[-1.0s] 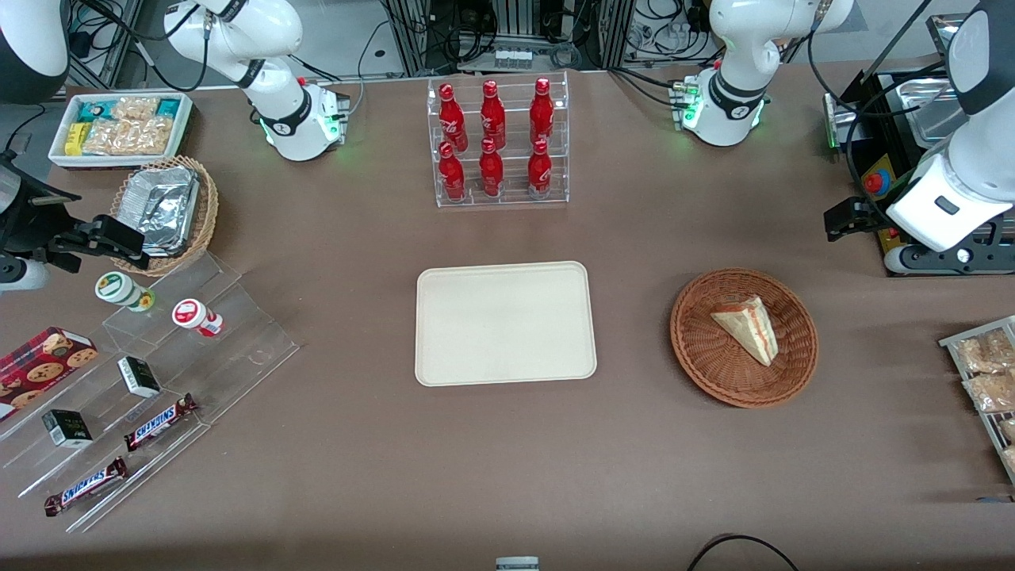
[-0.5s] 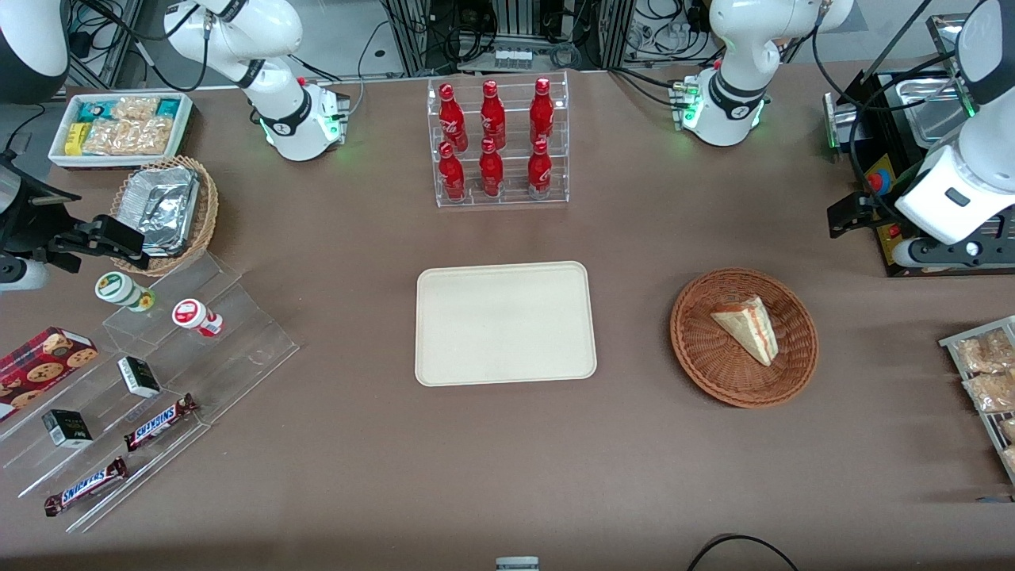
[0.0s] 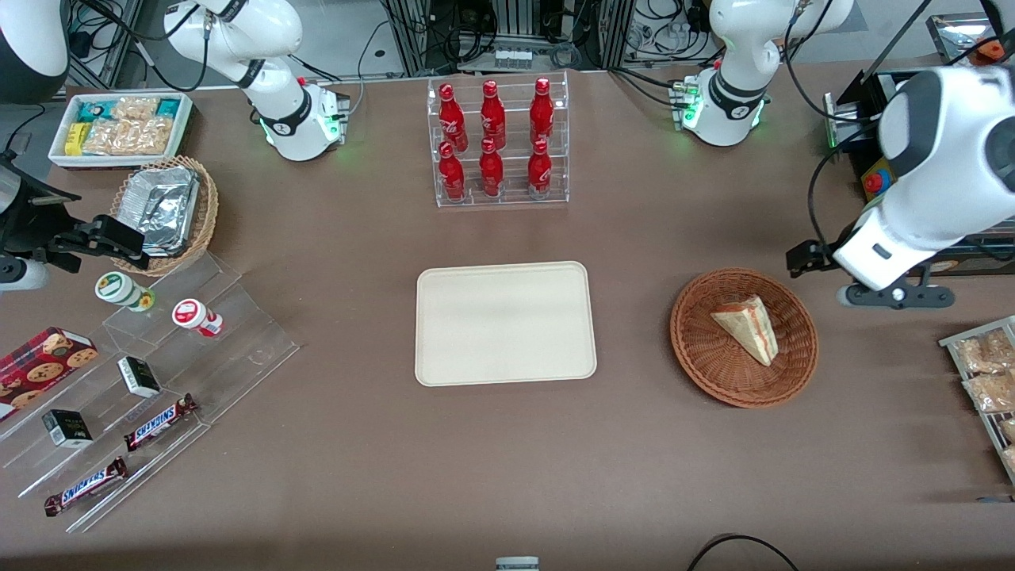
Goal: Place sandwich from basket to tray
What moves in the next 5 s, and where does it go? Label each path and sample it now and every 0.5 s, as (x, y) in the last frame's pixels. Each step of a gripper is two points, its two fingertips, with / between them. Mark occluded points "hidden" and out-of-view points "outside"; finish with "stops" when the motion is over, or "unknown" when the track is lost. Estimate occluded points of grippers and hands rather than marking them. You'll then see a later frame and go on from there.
triangular sandwich: (749, 327) (749, 327) (749, 327) (749, 327) (749, 327) (747, 326) (736, 324) (671, 327) (584, 328) (542, 326) (515, 325)
gripper: (794, 273)/(852, 274) (766, 298)/(816, 296) (757, 318)/(794, 296) (751, 333)/(779, 304) (737, 332)/(765, 304) (746, 320)/(760, 308) (738, 311)/(745, 307) (672, 311)/(679, 309) (584, 309)/(591, 307) (535, 308)/(542, 307) (509, 306)/(516, 305)

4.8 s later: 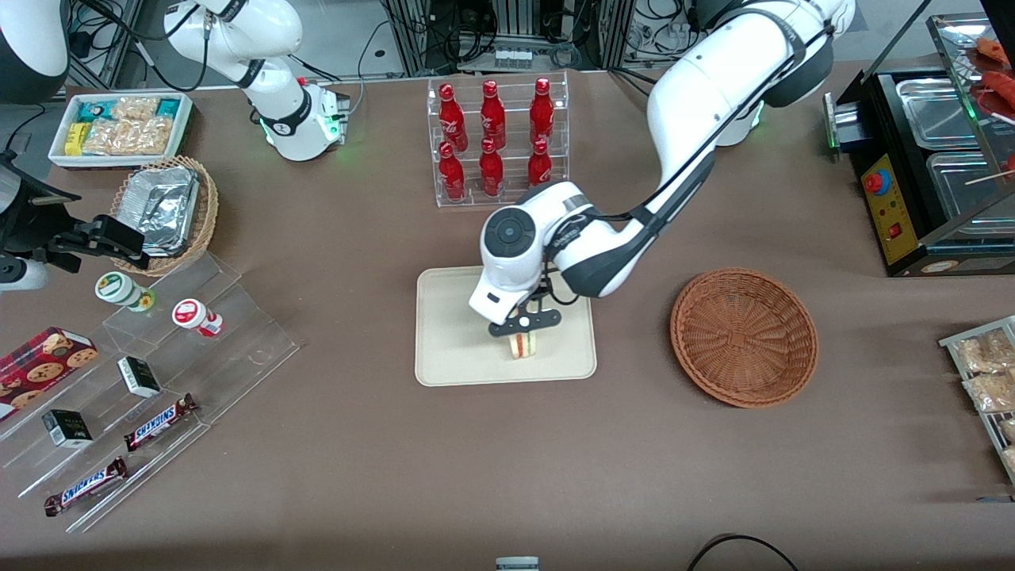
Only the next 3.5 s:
gripper: (515, 306)/(522, 304) (502, 307)/(509, 305) (489, 314)/(517, 306) (495, 323)/(540, 311) (570, 339)/(620, 327) (640, 342)/(693, 332) (725, 322)/(782, 320) (793, 280)/(851, 284)

